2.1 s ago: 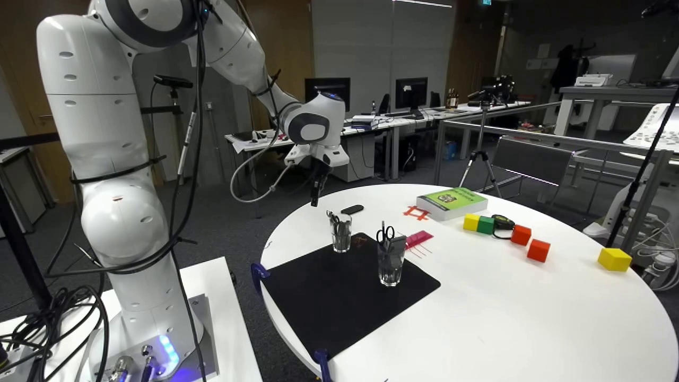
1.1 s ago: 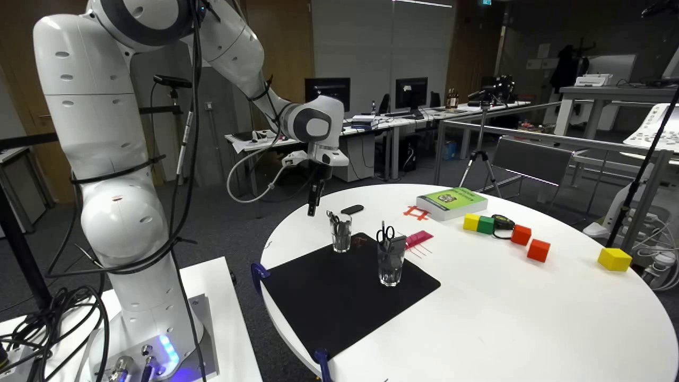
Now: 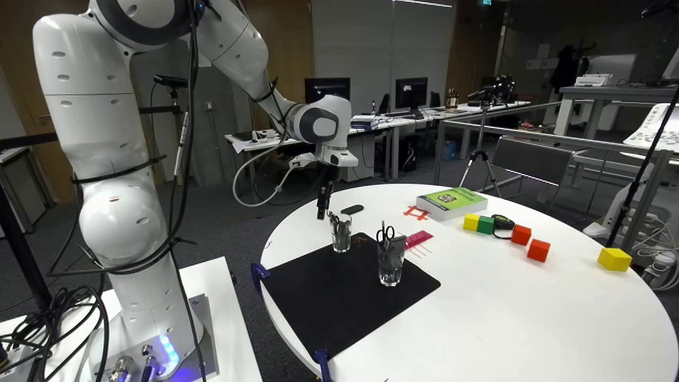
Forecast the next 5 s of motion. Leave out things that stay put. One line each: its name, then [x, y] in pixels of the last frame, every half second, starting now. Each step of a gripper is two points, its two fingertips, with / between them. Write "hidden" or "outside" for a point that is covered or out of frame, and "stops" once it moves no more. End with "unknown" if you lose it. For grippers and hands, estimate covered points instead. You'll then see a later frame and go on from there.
silver scissors: [337, 227] [337, 227] [337, 227] [337, 227] [337, 227] [338, 227] [338, 227] [338, 225] [338, 224] [338, 222] [339, 209]
gripper: [322, 219]/[326, 209] [330, 218]/[333, 206] [333, 220]/[336, 209] [333, 218]/[336, 206] [331, 217]/[333, 208] [331, 216]/[332, 214] [332, 215]/[332, 213] [332, 215]/[333, 209] [331, 212]/[332, 212] [332, 210]/[332, 210] [335, 200]/[335, 200]

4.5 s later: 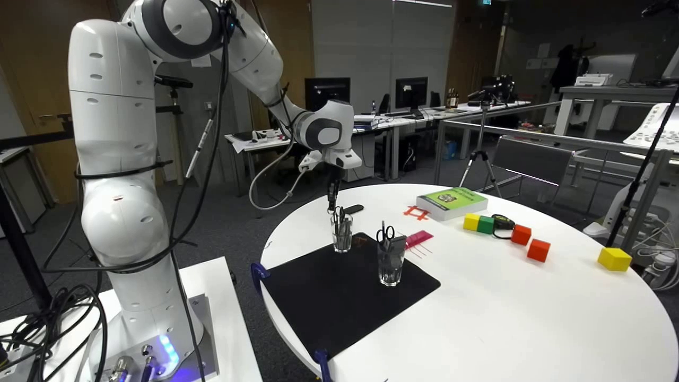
silver scissors: [338, 222] [339, 208] [340, 195] [340, 178] [337, 166] [340, 167] [347, 178] [353, 189] [353, 190] [354, 193] [360, 203]
gripper: [333, 210]/[333, 209] [335, 199]/[335, 199] [334, 185]/[334, 185] [335, 166]/[335, 165] [331, 151]/[331, 150] [334, 154]/[334, 153] [343, 166]/[344, 165] [349, 175]/[349, 175] [349, 176]/[349, 175] [349, 179]/[349, 179] [356, 191]/[355, 190]

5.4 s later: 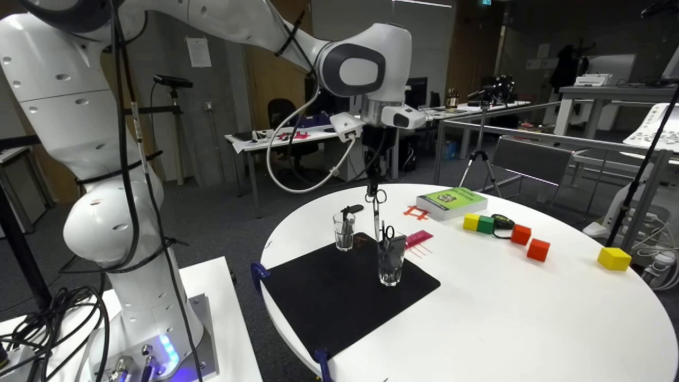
silver scissors: [376, 211] [380, 212] [384, 213] [385, 212] [384, 210] [384, 212] [386, 214] [392, 217] [396, 221] stops
gripper: [373, 197]/[372, 197] [385, 201]/[384, 201] [387, 198]/[386, 197] [383, 196]/[382, 195] [383, 193]/[382, 193] [381, 196]/[381, 196] [384, 198]/[383, 198] [389, 201]/[389, 200] [394, 206]/[394, 206] stops

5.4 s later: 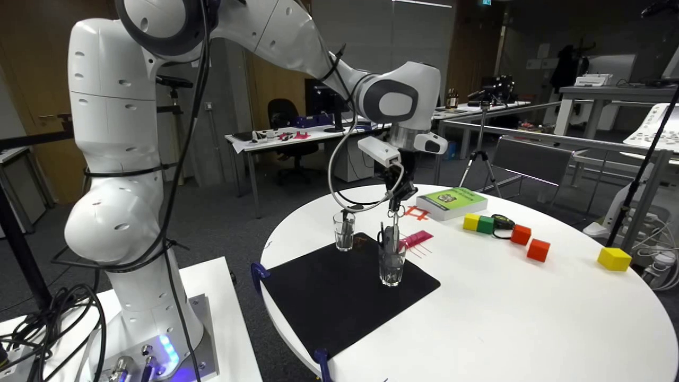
silver scissors: [396, 228] [395, 233] [394, 239] [394, 244] [393, 249] [393, 255] stops
gripper: [394, 213]/[394, 212] [397, 218]/[396, 218] [396, 223]/[395, 222] [394, 231]/[393, 230] [392, 236]/[391, 235] [395, 242]/[388, 235] [402, 241]/[386, 224] [402, 216]/[388, 197] [396, 196]/[387, 178] [389, 188]/[382, 171] [371, 191]/[366, 175]

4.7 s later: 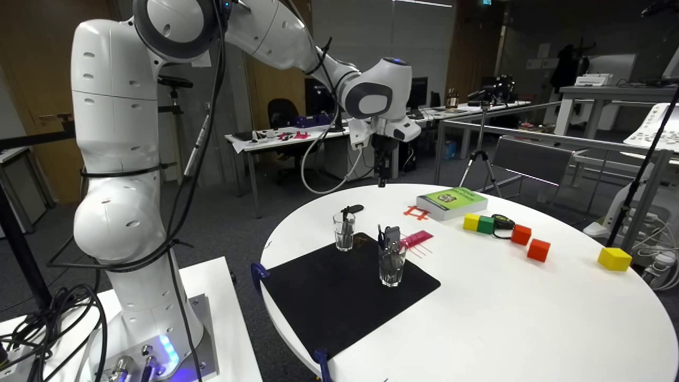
gripper: [382, 187]/[378, 171] [359, 195]/[353, 181] [355, 199]/[346, 186] [359, 199]/[350, 186] [365, 199]/[353, 186] [359, 202]/[346, 189] [359, 206]/[345, 195] [357, 211]/[341, 201] [355, 212]/[344, 205] [350, 210]/[349, 209] [350, 210]/[349, 209]

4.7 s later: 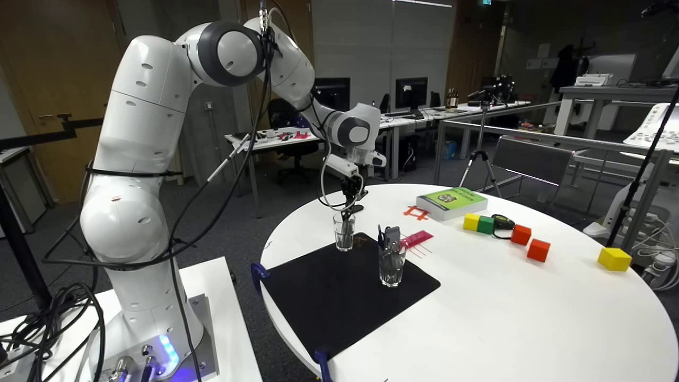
dark-handled scissors: [345, 226] [346, 221] [347, 213] [347, 199] [348, 187] [355, 180] [366, 182] [372, 185] [373, 186] [378, 191] [389, 200]
gripper: [350, 210]/[349, 209] [351, 208]/[350, 207] [354, 198]/[352, 197] [352, 184]/[351, 183] [354, 170]/[352, 169] [360, 163]/[359, 163] [372, 163]/[371, 162] [381, 166]/[381, 165] [380, 167]/[379, 166] [383, 172]/[383, 171] [396, 177]/[396, 176]

